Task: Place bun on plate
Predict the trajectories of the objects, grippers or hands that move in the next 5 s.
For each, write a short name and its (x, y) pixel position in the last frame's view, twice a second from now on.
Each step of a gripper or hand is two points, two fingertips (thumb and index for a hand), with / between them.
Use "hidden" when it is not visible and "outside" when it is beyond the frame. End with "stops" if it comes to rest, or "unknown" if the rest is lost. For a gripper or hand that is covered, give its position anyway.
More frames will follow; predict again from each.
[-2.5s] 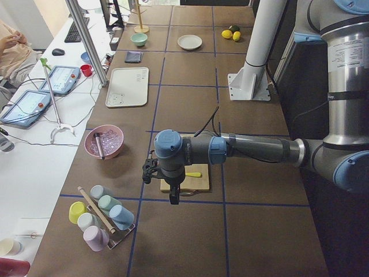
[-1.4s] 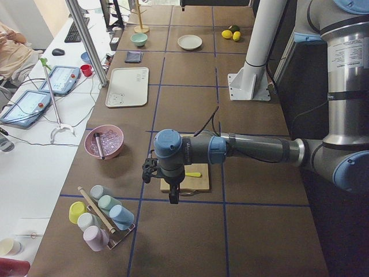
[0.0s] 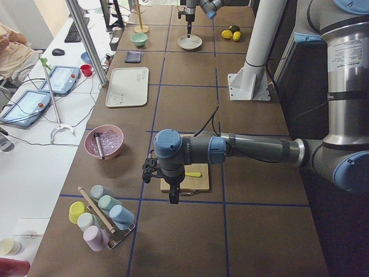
round cream plate: (190, 42) (189, 43) (189, 44) (184, 51) (182, 61) (183, 70) (185, 79) (185, 83) stops
human hand: (22, 38)/(27, 42) (22, 38)/(27, 42) (22, 38)/(27, 42) (22, 38)/(27, 42) (24, 39)/(28, 43) (26, 40)/(30, 45) (28, 41)/(32, 47) (28, 42)/(32, 47) (27, 41)/(30, 46) (25, 40)/(29, 44) (25, 39)/(30, 42)
robot's left gripper: (176, 200)/(179, 180) (176, 200)/(179, 179) (176, 200)/(179, 179) (176, 200)/(179, 179) (176, 200)/(178, 179) (176, 200)/(178, 180) (176, 201)/(178, 180) (175, 198)/(177, 178) (173, 195)/(176, 175) (167, 191)/(171, 171) (156, 182)/(163, 163)
robot's right gripper: (190, 39)/(190, 35) (190, 38)/(190, 38) (189, 38)/(189, 38) (184, 44)/(184, 44) (183, 62)/(183, 62) (186, 73)/(186, 73) (185, 74)/(185, 72) (173, 54)/(174, 48) (169, 26)/(168, 21) (180, 8)/(177, 2) (189, 3)/outside

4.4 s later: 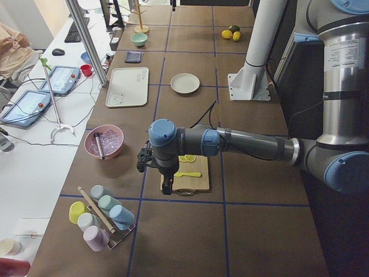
small white bun: hidden hidden hidden hidden (182, 141) (181, 136) (180, 127) (177, 97) (182, 85) (184, 84) (186, 84)
human hand: (25, 40)/(29, 45) (25, 39)/(30, 43) (32, 41)/(38, 43) (44, 44)/(50, 47) (56, 47)/(62, 50) (59, 48)/(65, 51) stops
robot's left gripper: (169, 192)/(173, 172) (158, 185)/(163, 166) (161, 165)/(166, 148) (175, 149)/(177, 134) (184, 146)/(185, 134) (186, 144)/(186, 138) (184, 131)/(184, 128) (181, 101)/(181, 99) (185, 84)/(185, 82) (188, 87)/(188, 83) (187, 86)/(187, 77)
robot's right gripper: (176, 11)/(174, 5) (188, 3)/outside stops

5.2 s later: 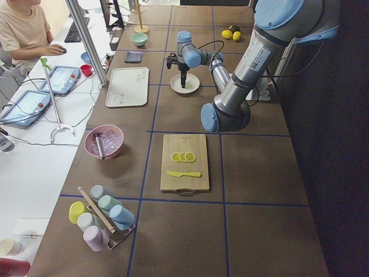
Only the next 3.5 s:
robot's left gripper: (184, 88)/(185, 79) (168, 116)/(173, 105) (155, 169)/(164, 153) (169, 206)/(175, 185) (174, 211)/(179, 189) stops

